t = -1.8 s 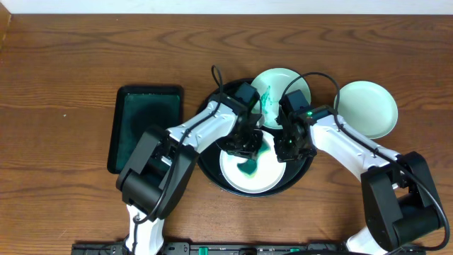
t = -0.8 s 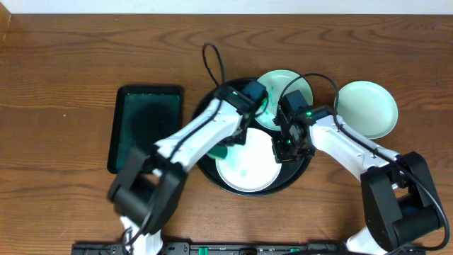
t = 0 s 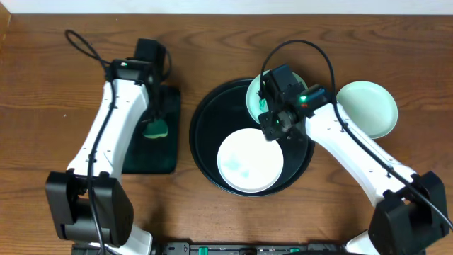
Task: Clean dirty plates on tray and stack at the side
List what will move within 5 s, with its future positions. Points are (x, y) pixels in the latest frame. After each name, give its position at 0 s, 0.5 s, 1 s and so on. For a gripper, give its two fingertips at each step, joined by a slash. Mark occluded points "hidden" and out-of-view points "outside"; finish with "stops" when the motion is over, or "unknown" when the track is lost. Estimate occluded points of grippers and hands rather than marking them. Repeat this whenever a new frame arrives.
white plate: (250, 160) (250, 160) (248, 160) (246, 157) (250, 149) (261, 137) (272, 126) (275, 126) (270, 123) (266, 123) (271, 128)
robot's right gripper: (265, 130)/(280, 125) (272, 162)/(284, 161) (268, 163)/(281, 162) (275, 156)/(275, 156) (279, 133)/(279, 133) (283, 121)/(283, 121) (281, 114)/(281, 114) (275, 114)/(275, 114) (270, 112)/(270, 112) (268, 114)/(268, 114) (271, 117)/(271, 117)

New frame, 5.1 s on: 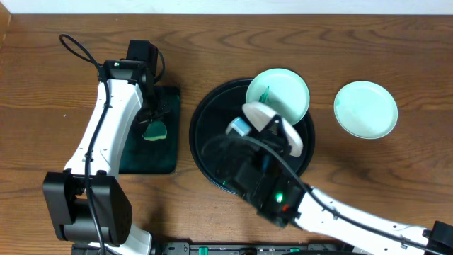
white plate: (273, 130) (341, 97) (363, 93) (361, 102) (360, 104) stops
mint green plate: (277, 98) (277, 98) (277, 98) (277, 98) (277, 98) (277, 98) (277, 99) (274, 99) (270, 100) (266, 109) (260, 121)
robot's right gripper: (278, 117)/(278, 117) (357, 86)/(357, 86) (410, 99)/(410, 99) (395, 110)/(395, 110) (379, 100)/(402, 110) (306, 89)/(338, 81) (294, 98)/(320, 94) (294, 95)/(312, 94) (297, 94)/(300, 94) (297, 98)/(297, 98) (289, 126)/(289, 126)

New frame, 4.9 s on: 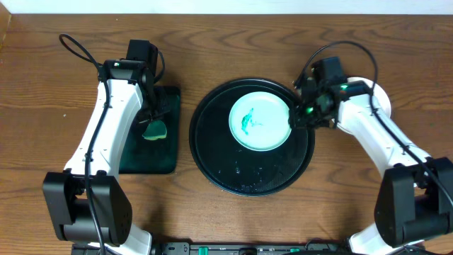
green sponge: (155, 125) (155, 125) (155, 125) (156, 132) (156, 136) (162, 124) (202, 112) (250, 119) (257, 119) (258, 121) (259, 123)
robot's left gripper: (152, 117)/(154, 116) (152, 117)/(154, 116) (152, 117)/(154, 117) (155, 120)/(156, 119) (155, 135)/(156, 134) (151, 114)/(153, 113) (200, 98)/(202, 98) (250, 118)/(252, 118) (259, 118)/(261, 118) (271, 124)/(272, 124) (229, 119)/(231, 119)
robot's right gripper: (290, 121)/(290, 121) (285, 125)/(301, 126) (287, 121)/(287, 121) (287, 122)/(287, 122) (288, 123)/(288, 123) stops

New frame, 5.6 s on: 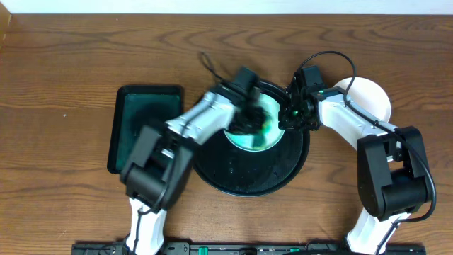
green sponge: (260, 126) (257, 119) (236, 117) (238, 123) (261, 130) (222, 129) (184, 131) (159, 133) (155, 133) stops
mint green plate: (255, 122) (254, 122) (252, 122) (251, 124) (251, 125) (251, 125) (250, 117) (248, 118) (248, 115) (257, 111) (265, 109)
robot's left gripper: (260, 131)/(262, 131) (257, 123)/(259, 123) (228, 115)/(230, 115) (232, 125)/(233, 125) (260, 134)/(262, 134) (222, 124)/(224, 124) (182, 122)/(183, 122) (151, 126)/(153, 125) stops
robot's right gripper: (283, 125)/(283, 125) (283, 126)/(283, 126) (282, 127)/(282, 127) (280, 129)/(280, 129) (280, 129)/(280, 129) (278, 123)/(278, 123) (279, 109)/(279, 109) (268, 101)/(268, 101) (259, 94)/(259, 94) (261, 99)/(261, 99) (263, 94)/(263, 94)

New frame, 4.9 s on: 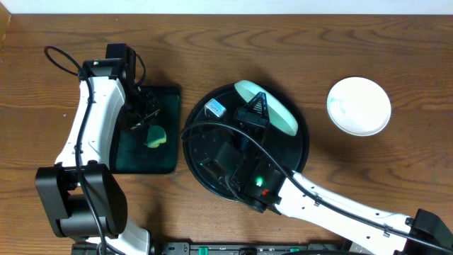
mint green plate: (266, 108) (261, 109) (260, 107) (281, 104) (316, 101) (352, 98) (348, 99) (349, 100) (353, 102) (358, 102) (358, 103)
robot's right gripper: (263, 95)/(263, 95) (260, 95)/(260, 95) (258, 95)/(258, 95) (277, 88)/(277, 88) (321, 75)/(321, 75) (390, 93)/(390, 93) (390, 102)/(390, 102) (382, 110)/(382, 110) (402, 119)/(402, 119) (397, 116)/(397, 116) (389, 107)/(396, 112)

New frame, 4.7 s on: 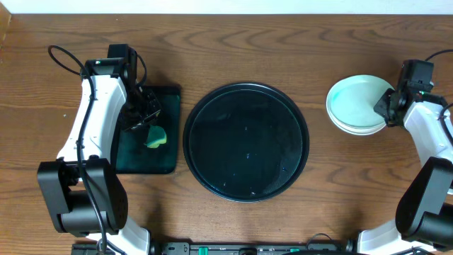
green sponge: (155, 133) (155, 133) (147, 134) stops
robot's left gripper: (152, 125)/(153, 124) (152, 125)/(153, 124) (142, 124)/(143, 124) (138, 132)/(142, 131) (132, 134)/(156, 125) (128, 100)/(158, 93) (96, 131)/(136, 125) (94, 142)/(135, 136) (98, 164)/(138, 157) stops
robot's right gripper: (395, 111)/(395, 111) (377, 101)/(403, 117) (365, 87)/(401, 101) (353, 84)/(393, 93) (335, 94)/(376, 97) (345, 97)/(394, 89) (353, 108)/(407, 96) (349, 130)/(399, 118) (349, 130)/(399, 119) (349, 131)/(399, 119) (343, 136)/(390, 124)

